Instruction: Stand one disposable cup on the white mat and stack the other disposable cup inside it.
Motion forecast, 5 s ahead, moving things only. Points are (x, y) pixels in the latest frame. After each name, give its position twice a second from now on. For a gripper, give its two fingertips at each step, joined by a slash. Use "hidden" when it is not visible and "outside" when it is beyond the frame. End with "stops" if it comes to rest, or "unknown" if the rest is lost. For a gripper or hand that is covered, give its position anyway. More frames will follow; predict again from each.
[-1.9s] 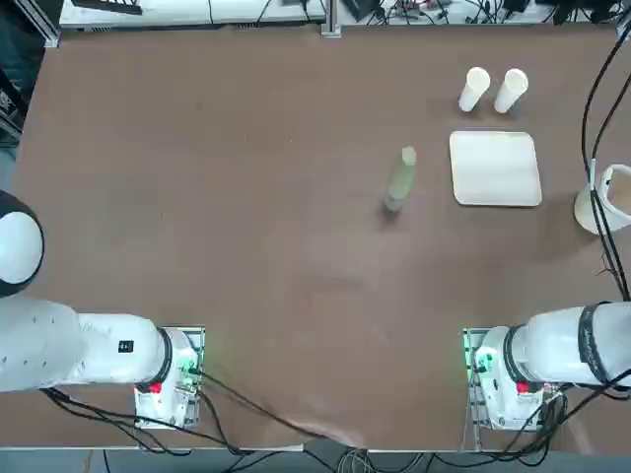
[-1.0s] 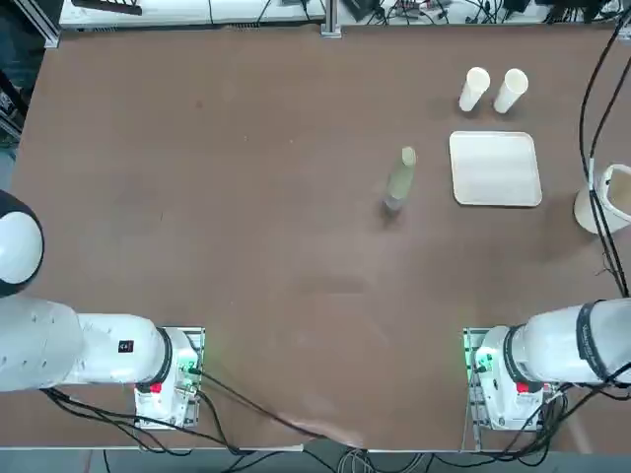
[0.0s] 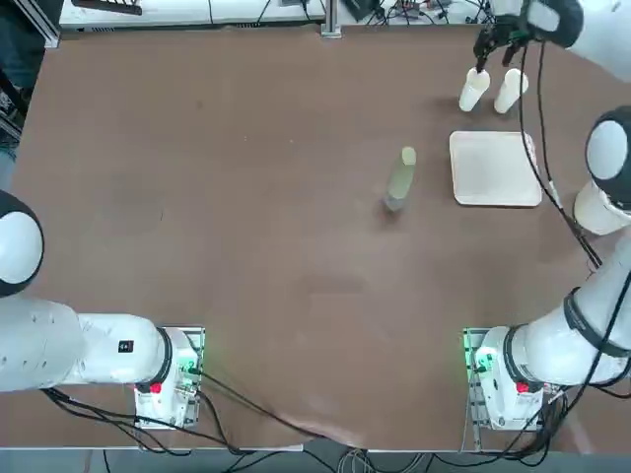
white disposable cup: (474, 89) (474, 89) (474, 89) (474, 89) (476, 89) (490, 85) (499, 105) (505, 133) (508, 145) (509, 153) (511, 156)
right gripper: (479, 71)/(505, 65) (464, 80)/(488, 75) (459, 81)/(481, 78) (462, 83)/(476, 82) (466, 84)/(475, 81) (481, 77)/(489, 74) (490, 96)/(499, 93) (496, 124)/(505, 121) (499, 138)/(508, 134) (501, 145)/(509, 141) (502, 148)/(511, 144)

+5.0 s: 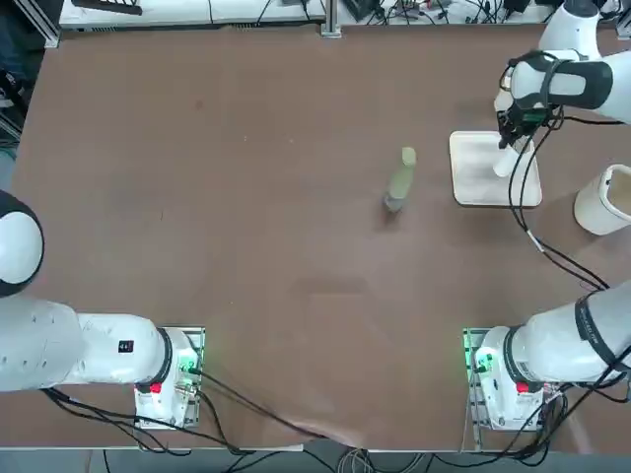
white disposable cup: (511, 91) (511, 91) (511, 91) (511, 91) (511, 91) (511, 91) (511, 91) (511, 90) (516, 88) (536, 84) (544, 91)
right gripper: (502, 148)/(511, 144) (499, 150)/(512, 150) (501, 128)/(527, 130) (512, 93)/(542, 94) (511, 78)/(538, 78) (501, 78)/(524, 77) (494, 84)/(515, 83) (496, 87)/(510, 86) (505, 82)/(515, 79) (524, 75)/(534, 72) (533, 81)/(543, 77)

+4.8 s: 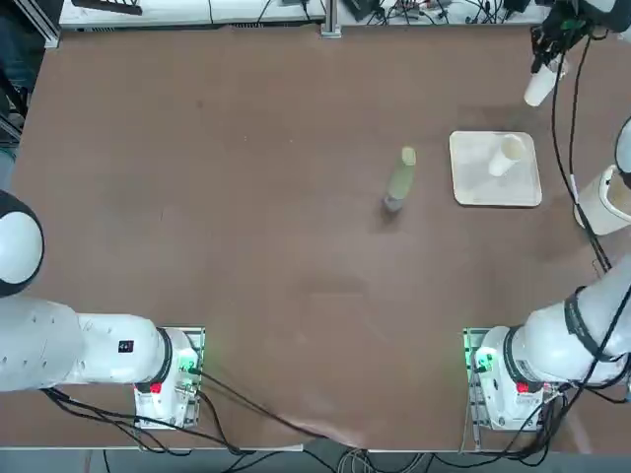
white disposable cup: (545, 82) (543, 99) (542, 117) (536, 126) (529, 129) (523, 135) (517, 143) (510, 150) stops
right gripper: (533, 72)/(543, 68) (532, 91)/(542, 86) (530, 110)/(541, 105) (524, 118)/(534, 114) (518, 120)/(528, 116) (513, 120)/(527, 117) (509, 121)/(528, 119) (505, 121)/(529, 121) (516, 97)/(545, 97) (531, 65)/(565, 64) (547, 33)/(585, 32)

